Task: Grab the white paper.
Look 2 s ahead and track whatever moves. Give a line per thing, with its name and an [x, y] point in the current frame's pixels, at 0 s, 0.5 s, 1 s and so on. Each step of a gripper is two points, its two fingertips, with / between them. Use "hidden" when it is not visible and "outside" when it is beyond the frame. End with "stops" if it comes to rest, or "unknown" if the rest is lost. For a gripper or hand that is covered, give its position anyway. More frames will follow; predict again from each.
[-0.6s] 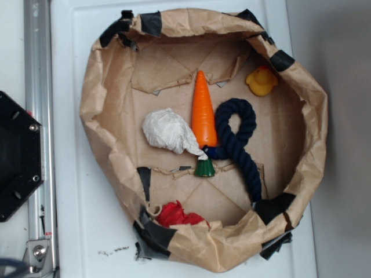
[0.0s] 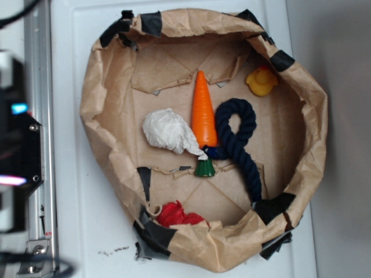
black robot gripper: outside [108, 82]/[155, 106] [138, 103]/[182, 128] [156, 120]/[186, 138] [156, 124]/[176, 133]

